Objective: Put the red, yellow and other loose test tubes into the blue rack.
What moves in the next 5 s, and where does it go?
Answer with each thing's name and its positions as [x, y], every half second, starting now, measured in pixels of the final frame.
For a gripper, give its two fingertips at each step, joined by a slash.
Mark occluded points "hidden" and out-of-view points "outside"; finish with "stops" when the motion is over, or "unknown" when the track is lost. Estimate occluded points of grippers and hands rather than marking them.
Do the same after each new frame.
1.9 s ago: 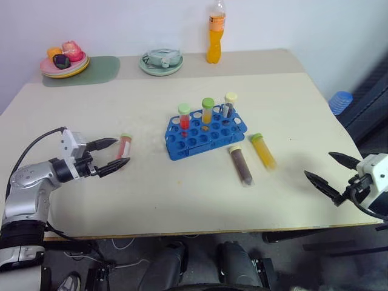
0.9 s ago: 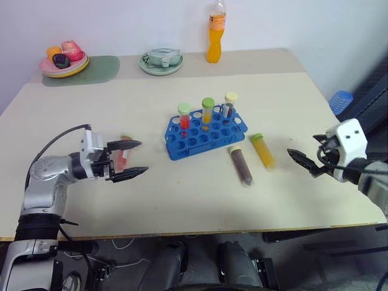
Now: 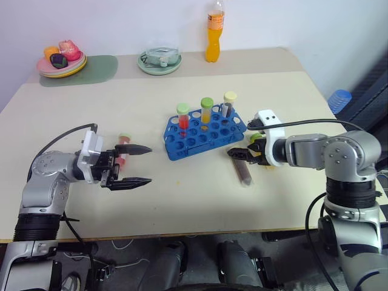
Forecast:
brown test tube with cream cap: [241, 165] [238, 165] [237, 165] [235, 106] [227, 107] [228, 112] [231, 112] [228, 113] [232, 119] stops
red test tube with pale green cap: [122, 152] [120, 152] [119, 152] [119, 152] [118, 153] [117, 153] [116, 154] [113, 155] [114, 155] [117, 153] [118, 153]
left gripper: [152, 150]/[152, 180] [154, 152]/[154, 182] [154, 152]/[155, 182] [154, 150]/[156, 179] [149, 148]/[152, 176] [146, 148]/[150, 176] [148, 146]/[152, 175] [153, 144]/[158, 173] [157, 143]/[163, 171] [163, 143]/[168, 171] [165, 145]/[171, 173]
right gripper: [227, 152]/[247, 146] [225, 159]/[241, 152] [223, 161]/[235, 154] [223, 97]/[239, 90] [217, 98]/[233, 94] [219, 103]/[234, 100] [222, 102]/[240, 99] [218, 103]/[239, 99] [223, 111]/[249, 104] [242, 131]/[264, 125] [248, 144]/[269, 138]

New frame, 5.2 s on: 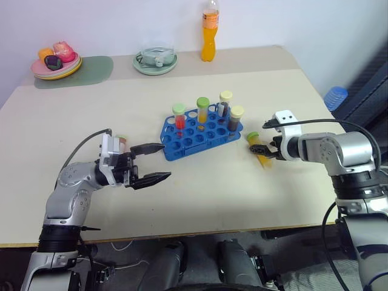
yellow test tube with green cap: [259, 150] [258, 150] [258, 150] [259, 150] [264, 149] [241, 151] [206, 146] [207, 116] [209, 118] [211, 120] [210, 121]
left gripper: [165, 146]/[172, 173] [164, 147]/[171, 175] [164, 148]/[171, 175] [166, 148]/[173, 175] [169, 149]/[175, 176] [167, 151]/[173, 178] [162, 153]/[167, 179] [155, 150]/[161, 176] [153, 145]/[161, 168] [149, 137]/[159, 159] [146, 134]/[157, 155]
right gripper: [249, 149]/[270, 143] [246, 147]/[266, 139] [244, 147]/[263, 138] [242, 148]/[261, 139] [250, 147]/[263, 139] [230, 150]/[239, 141] [197, 146]/[207, 136] [199, 108]/[213, 104] [201, 111]/[215, 108] [203, 112]/[218, 109] [202, 114]/[216, 111]

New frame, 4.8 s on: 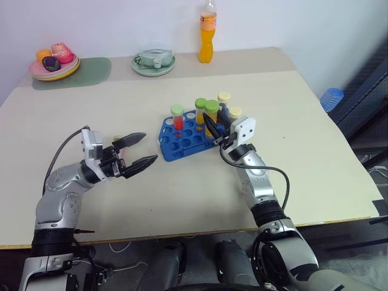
yellow test tube with green cap: [211, 120] [208, 124] [209, 127] [210, 129] [210, 129] [210, 129] [210, 129] [208, 129] [214, 129] stops
red test tube with pale green cap: [118, 153] [118, 153] [118, 153] [118, 153] [118, 153] [118, 153] [116, 153] [113, 154] [122, 138] [158, 118] [187, 129]
left gripper: [147, 134]/[158, 155] [145, 134]/[156, 155] [143, 132]/[155, 152] [132, 124]/[141, 138] [121, 122]/[114, 131] [122, 129]/[106, 133] [124, 144]/[110, 144] [122, 148]/[110, 147] [118, 131]/[131, 132] [155, 112]/[169, 119] [184, 121]/[195, 127]
right gripper: [202, 112]/[218, 109] [200, 117]/[215, 114] [197, 121]/[215, 110] [204, 131]/[222, 110] [220, 144]/[235, 114] [218, 150]/[230, 119] [216, 150]/[228, 119] [215, 151]/[227, 121] [216, 152]/[229, 122] [225, 153]/[239, 126] [232, 159]/[247, 133]

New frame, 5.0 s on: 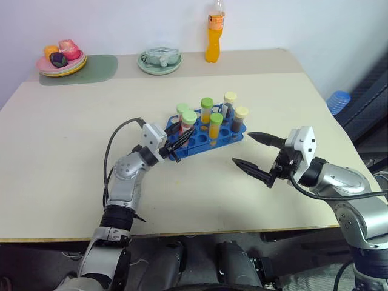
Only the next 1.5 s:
red test tube with pale green cap: [187, 129] [188, 132] [189, 135] [190, 137]
left gripper: [184, 121]/[195, 127] [180, 120]/[192, 131] [176, 119]/[189, 135] [159, 129]/[174, 144]
right gripper: [232, 159]/[247, 133] [239, 162]/[255, 139] [246, 165]/[264, 144] [252, 164]/[272, 145]

